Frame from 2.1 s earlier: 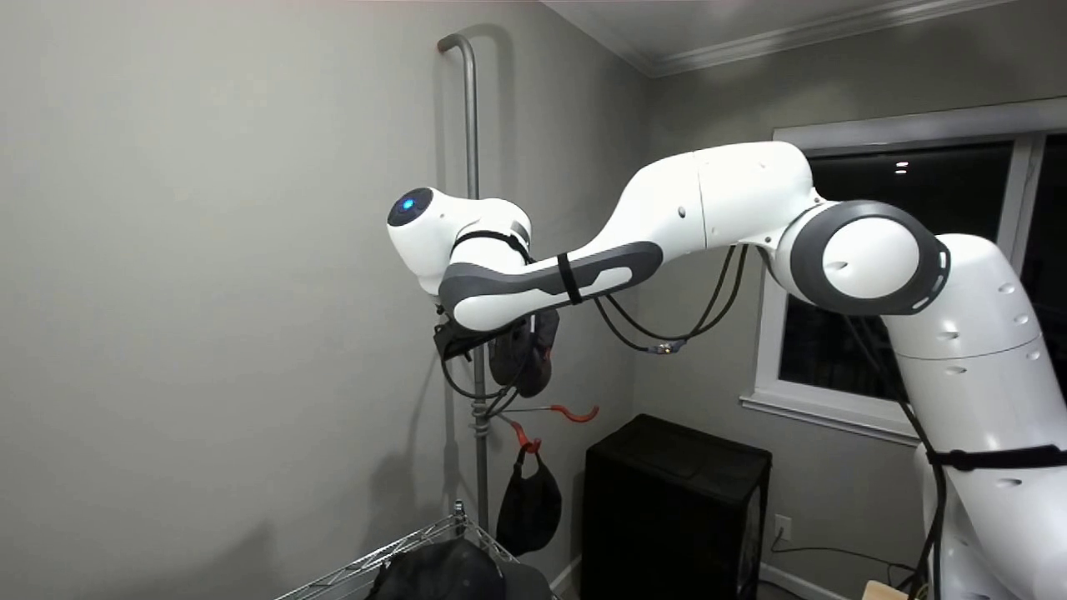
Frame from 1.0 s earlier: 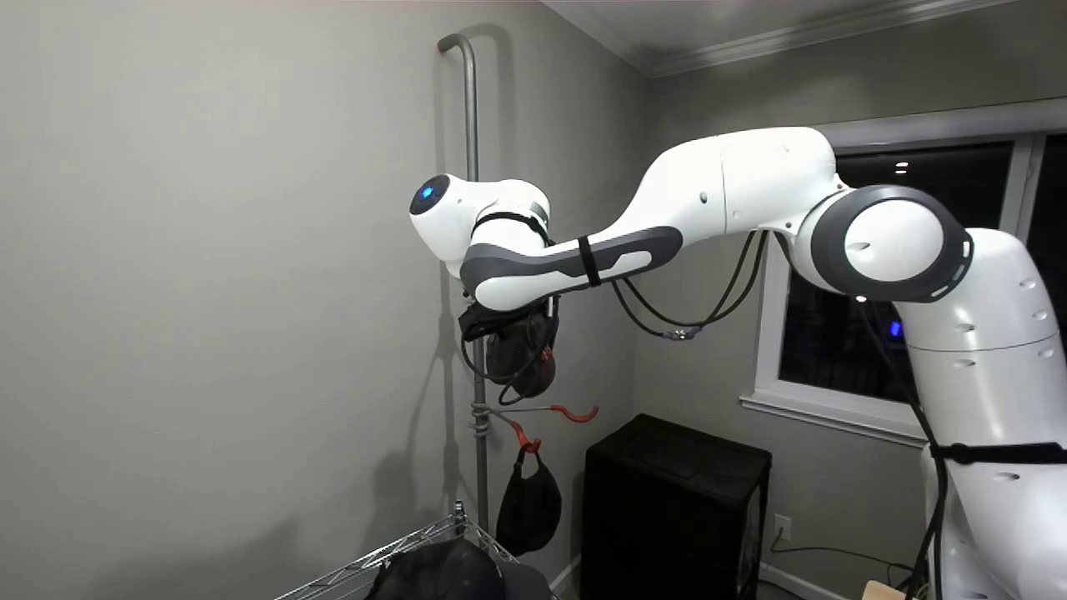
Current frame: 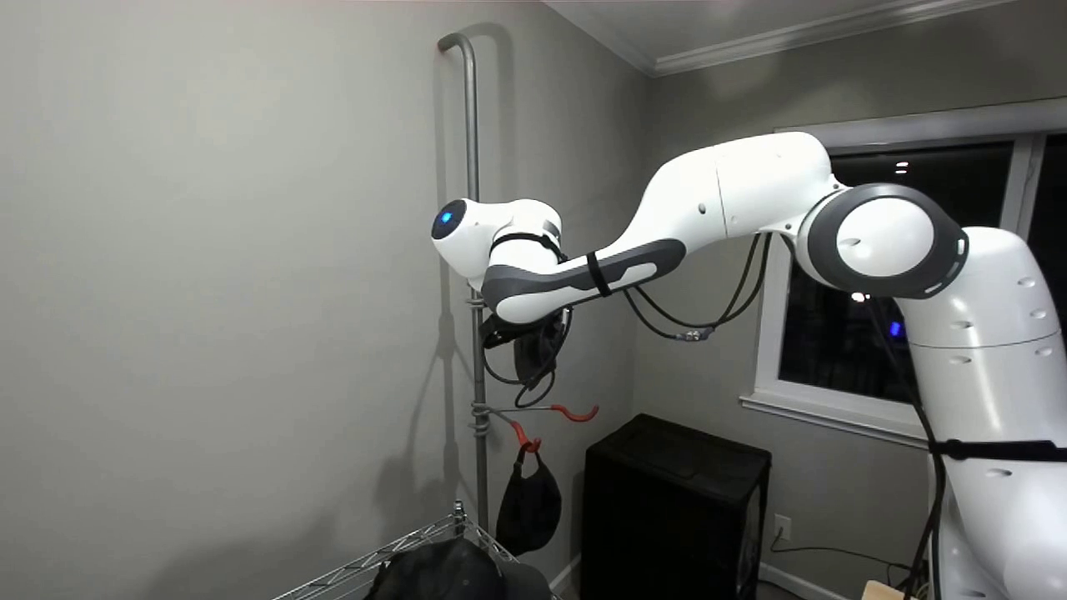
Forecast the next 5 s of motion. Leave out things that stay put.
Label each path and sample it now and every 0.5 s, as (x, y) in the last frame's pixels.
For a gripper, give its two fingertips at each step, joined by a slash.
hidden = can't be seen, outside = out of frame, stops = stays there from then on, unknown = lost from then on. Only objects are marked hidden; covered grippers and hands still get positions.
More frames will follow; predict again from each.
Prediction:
gray cap with orange logo: (535, 340) (541, 339) (552, 316) (548, 305) (533, 314) (519, 363) (503, 438) (488, 488) (479, 533) (476, 558) (474, 558)
gripper: (556, 328)/(542, 333) (552, 319)/(548, 321) (565, 282)/(561, 283) (565, 255)/(561, 256) (547, 279)/(543, 281) (539, 322)/(535, 323) (518, 396)/(514, 399) (496, 445)/(493, 447) (492, 485)/(488, 489) (477, 520)/(474, 524) (471, 512)/(451, 533)

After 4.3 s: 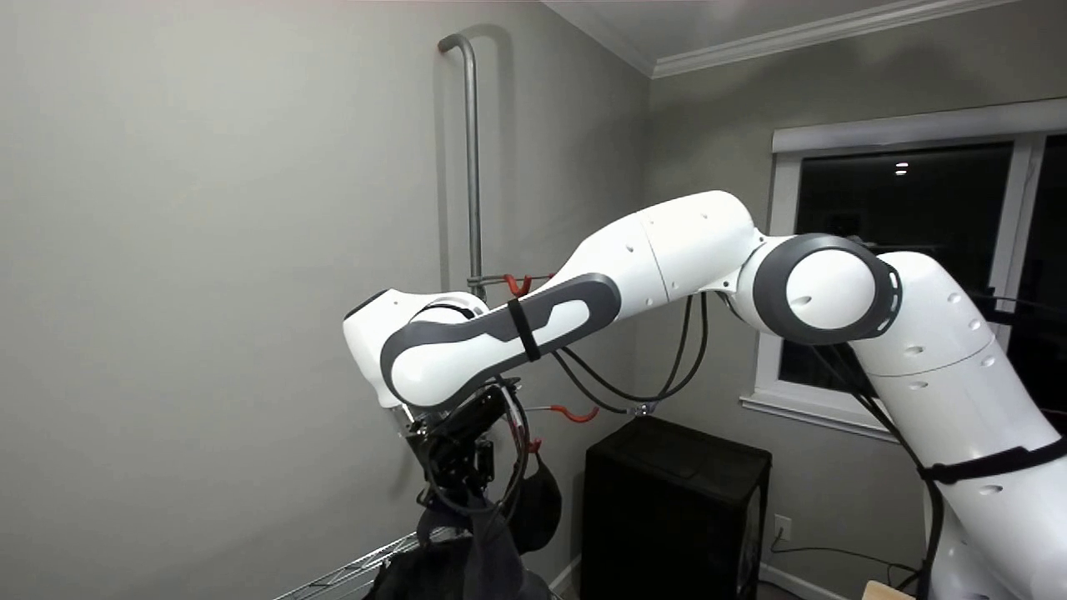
gripper: (485, 511)/(481, 515) (471, 520)/(458, 534) (472, 494)/(439, 528) (450, 489)/(406, 527) (476, 415)/(438, 446) (519, 413)/(486, 440) (513, 424)/(482, 451) (539, 433)/(507, 460) (566, 451)/(533, 474) (576, 451)/(546, 475) (574, 450)/(545, 475)

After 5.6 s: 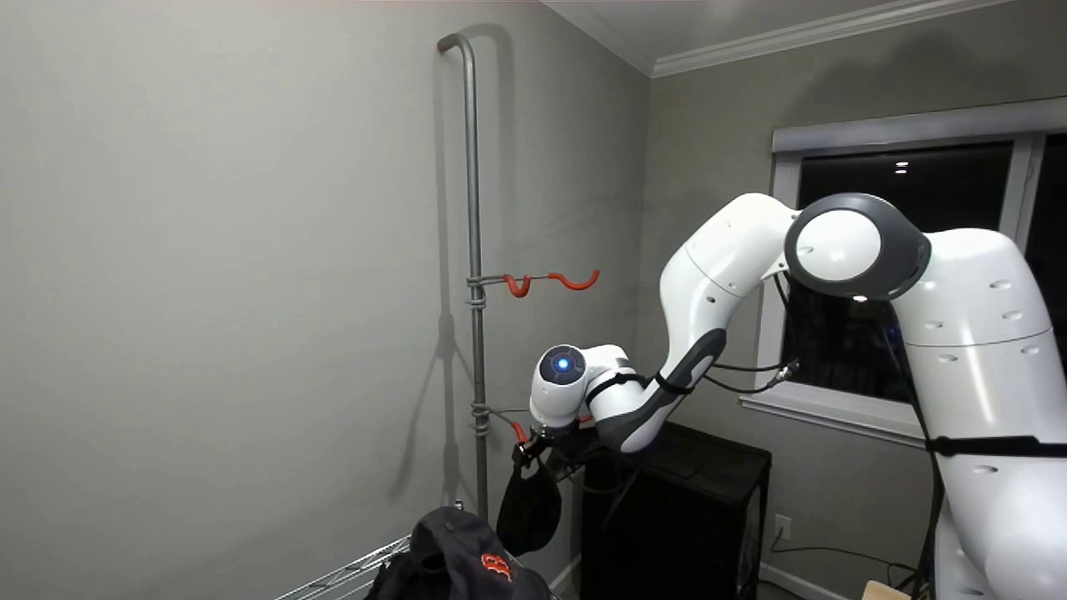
black cap: (528, 507) (528, 507) (528, 507) (528, 507) (530, 506) (529, 507) (536, 490) (537, 471) (524, 464) (508, 473) (501, 469)
gripper: (560, 441)/(527, 462) (565, 463)/(532, 485) (555, 485)/(523, 511) (549, 479)/(518, 501) (537, 482)/(520, 493) (527, 483)/(526, 484) (535, 443)/(533, 444) (538, 431)/(536, 431) (523, 420)/(522, 421) (507, 426)/(506, 427) (491, 435)/(490, 437)

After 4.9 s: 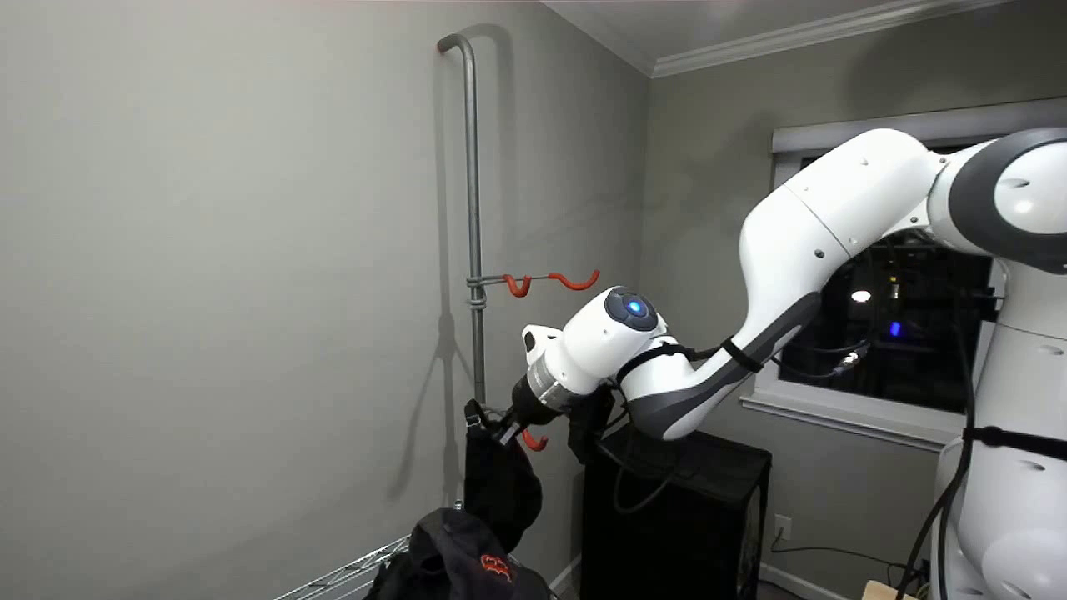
black cap: (500, 483) (502, 428) (514, 424) (533, 457) (547, 451) (556, 442) (557, 481) (540, 504) (507, 495) (460, 558) (452, 559)
gripper: (493, 439)/(492, 441) (498, 370)/(497, 371) (510, 371)/(509, 372) (525, 418)/(524, 419) (537, 402)/(536, 403) (548, 385)/(548, 387) (540, 424)/(539, 425) (524, 445)/(524, 446) (481, 442)/(481, 444) (431, 550)/(431, 552) (410, 538)/(410, 540)

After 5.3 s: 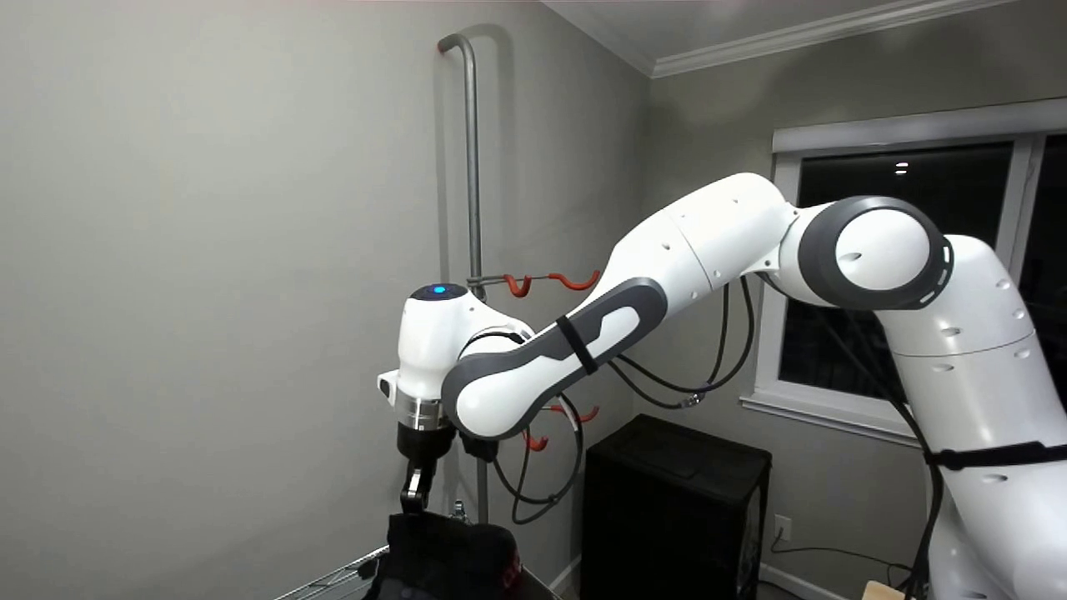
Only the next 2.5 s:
gripper: (420, 505)/(416, 518) (437, 478)/(425, 510) (448, 450)/(435, 489) (489, 417)/(477, 454) (550, 389)/(534, 418) (584, 384)/(571, 409)

